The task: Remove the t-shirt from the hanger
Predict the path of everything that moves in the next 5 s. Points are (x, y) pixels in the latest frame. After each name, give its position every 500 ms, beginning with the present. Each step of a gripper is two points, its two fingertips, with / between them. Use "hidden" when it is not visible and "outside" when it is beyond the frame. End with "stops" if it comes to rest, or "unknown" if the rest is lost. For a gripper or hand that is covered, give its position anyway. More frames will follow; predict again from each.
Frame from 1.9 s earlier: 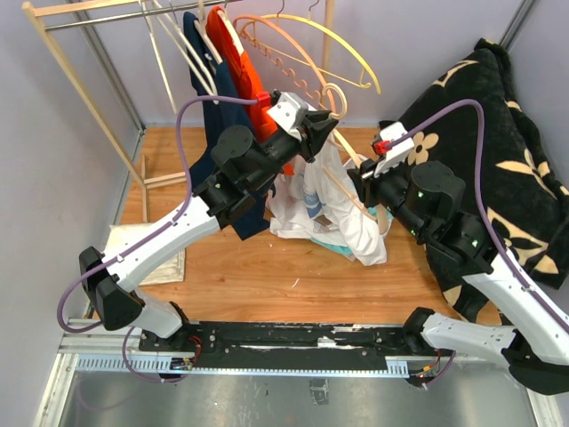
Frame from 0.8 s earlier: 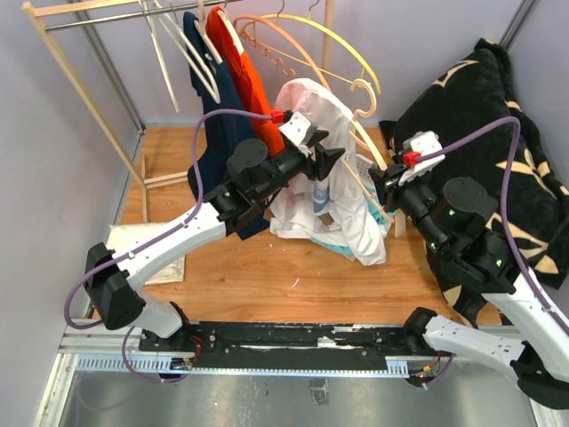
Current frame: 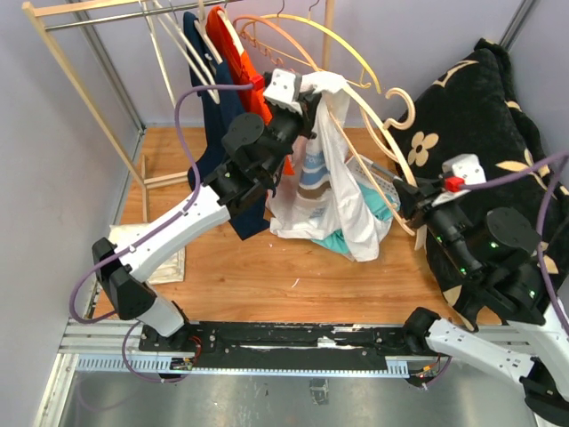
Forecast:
white printed t-shirt: (325, 181) (324, 185) (330, 158) (339, 141) (347, 145) (354, 151) (354, 173) (354, 195) (351, 200) stops
beige plastic hanger: (379, 157) (422, 159) (452, 160) (467, 161) (471, 161) (472, 161) (460, 159) (448, 156) (440, 155) (442, 154) (438, 149)
robot's left gripper: (318, 90)/(319, 91) (321, 88)/(322, 88) (349, 57)/(350, 57) (359, 8)/(360, 9) (366, 7)/(366, 8) (395, 46)/(396, 47) (386, 125)/(387, 125) (356, 156)/(357, 157) (352, 198)/(352, 199) (364, 208)/(364, 209) (353, 180)/(370, 191)
robot's right gripper: (396, 178)/(402, 175) (439, 197)/(445, 195) (464, 193)/(471, 193) (470, 192)/(477, 192) (470, 192)/(477, 192) (477, 196)/(484, 196) (481, 197)/(488, 197) (454, 189)/(461, 189) (445, 187)/(452, 187) stops

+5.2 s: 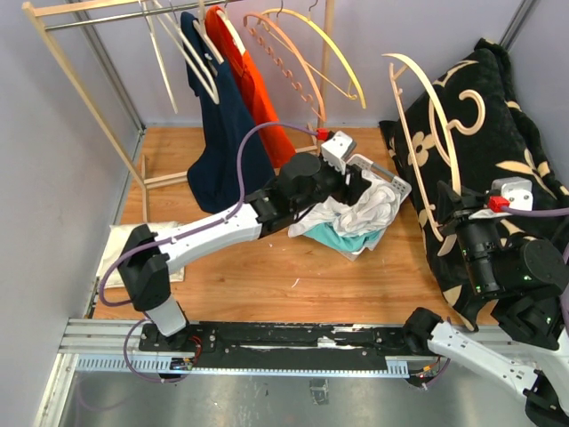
beige plastic hanger: (430, 144) (377, 125) (328, 103) (296, 84) (278, 68) (272, 60) (266, 57) (263, 56) stops
robot's left gripper: (353, 169)/(371, 182) (315, 183)/(332, 195) (271, 189)/(290, 197) (239, 198)/(258, 205) (229, 202)/(248, 208) (228, 203)/(247, 209) (224, 203)/(243, 209) (221, 203)/(241, 209) (218, 203)/(238, 208) stops
robot's right gripper: (441, 179)/(448, 178) (394, 159)/(401, 157) (350, 133)/(356, 130) (305, 105)/(311, 102) (289, 85)/(294, 83) (282, 76)/(288, 74) (275, 77)/(280, 75) (271, 69)/(276, 67) (266, 67)/(271, 65) stops

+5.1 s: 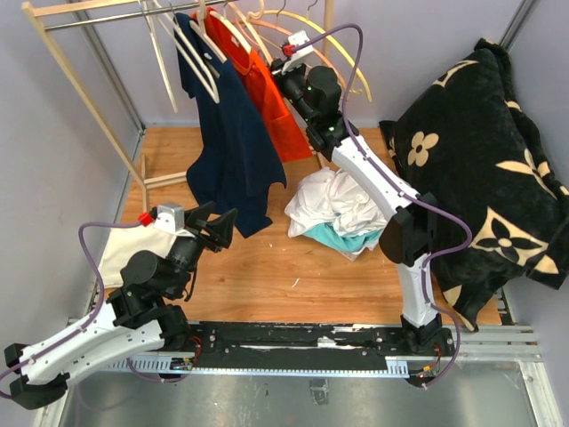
robot's left gripper: (215, 202)/(236, 207) (213, 202)/(234, 207) (211, 203)/(233, 208) (211, 203)/(233, 207) (209, 202)/(231, 207) (210, 202)/(231, 207) (213, 195)/(235, 199) (216, 186)/(239, 190) (217, 186)/(240, 190) (213, 189)/(235, 193) (213, 193)/(234, 197)
robot's right gripper: (263, 65)/(268, 63) (263, 64)/(268, 62) (260, 64)/(265, 62) (259, 64)/(264, 62) (256, 69)/(265, 64) (256, 82)/(270, 76) (276, 71)/(295, 61) (295, 84)/(316, 73) (275, 85)/(297, 70) (253, 90)/(273, 76) (247, 85)/(262, 76)

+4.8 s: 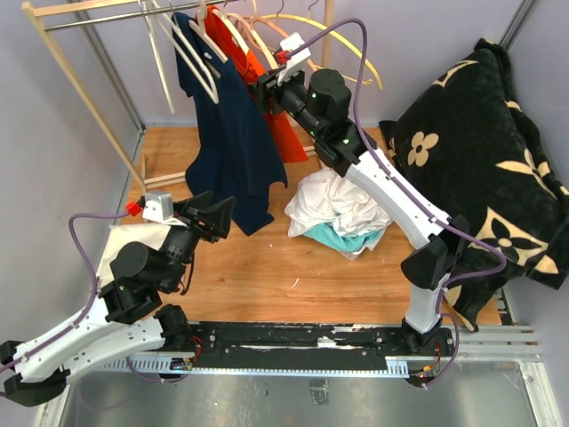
orange t-shirt: (259, 92) (259, 92) (259, 92) (261, 91) (260, 90) (259, 89) (259, 87) (260, 85) (267, 93) (278, 110) (298, 119)
white hanger with metal hook: (231, 37) (231, 37) (231, 37) (231, 37) (231, 38) (231, 37) (232, 35) (234, 33) (244, 40) (262, 55) (301, 61)
robot's left gripper: (213, 191)/(234, 195) (213, 194)/(234, 199) (211, 194)/(232, 199) (210, 194)/(232, 199) (210, 194)/(232, 199) (210, 194)/(231, 198) (210, 194)/(231, 198) (211, 194)/(232, 198) (208, 191)/(230, 195) (212, 182)/(235, 186) (225, 166)/(250, 172)
robot's right gripper: (249, 84)/(267, 72) (246, 82)/(261, 72) (249, 72)/(255, 68) (251, 68)/(256, 65) (250, 69)/(254, 66) (251, 73)/(255, 71) (250, 70)/(255, 68) (251, 67)/(255, 65) (258, 73)/(263, 70) (286, 94)/(290, 92) (331, 112)/(336, 109)

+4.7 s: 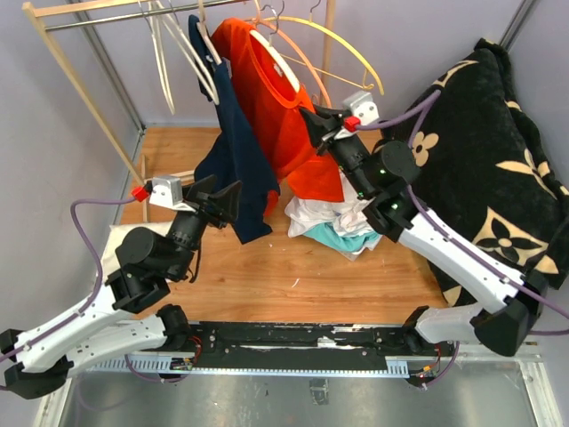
orange t-shirt: (283, 117) (311, 120) (319, 159) (324, 187) (326, 192) (326, 193) (323, 193) stops
white hanger with metal hook: (270, 62) (327, 61) (326, 105) (324, 138) (325, 145) (325, 148) (321, 149) (319, 150) (317, 150) stops
robot's left gripper: (217, 175)/(241, 180) (232, 152)/(259, 157) (270, 121)/(299, 129) (275, 132)/(303, 138) (290, 125)/(316, 131) (312, 128)/(313, 128) (317, 157)/(318, 158) (288, 147)/(312, 161) (300, 118)/(328, 136) (315, 120)/(330, 130) (322, 125)/(323, 126)
robot's right gripper: (301, 106)/(306, 103) (365, 120)/(370, 117) (358, 166)/(363, 163) (359, 181)/(363, 179) (362, 187)/(366, 184) (362, 187)/(366, 185) (353, 183)/(357, 181) (351, 183)/(355, 180) (349, 186)/(353, 183) (348, 189)/(352, 186) (346, 191)/(356, 183)

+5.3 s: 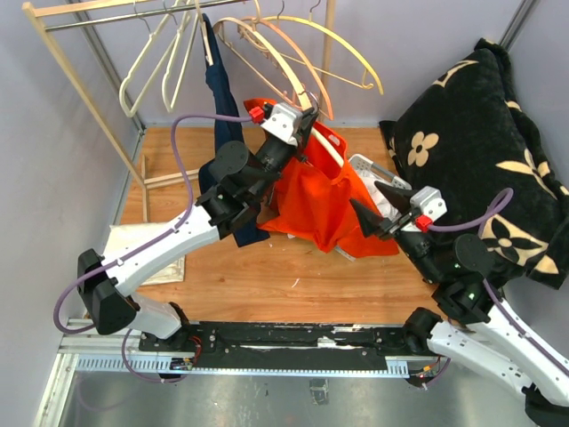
orange t-shirt: (318, 187) (314, 179) (313, 178) (310, 176) (308, 173) (310, 174) (313, 179) (314, 184) (314, 188) (313, 189) (318, 183)
white hanger with metal hook: (309, 142) (303, 129) (301, 126) (295, 122) (291, 120) (293, 122) (299, 125) (301, 131) (303, 136) (305, 139) (315, 131)
robot's left gripper: (316, 110)/(317, 111) (306, 92)/(308, 93) (304, 88)/(305, 89) (293, 82)/(295, 83) (286, 80)/(287, 81) (287, 81)/(289, 81) (290, 80)/(291, 81) (293, 85)/(294, 86) (298, 93)/(299, 93) (302, 98)/(303, 99) (306, 84)/(308, 84)
robot's right gripper: (350, 197)/(372, 181) (363, 216)/(382, 202) (379, 213)/(380, 213) (384, 209)/(384, 209) (383, 217)/(384, 217) (391, 219)/(392, 219) (373, 222)/(391, 215) (371, 227)/(391, 212) (369, 225)/(391, 207) (367, 213)/(375, 206) (388, 213)/(389, 212)

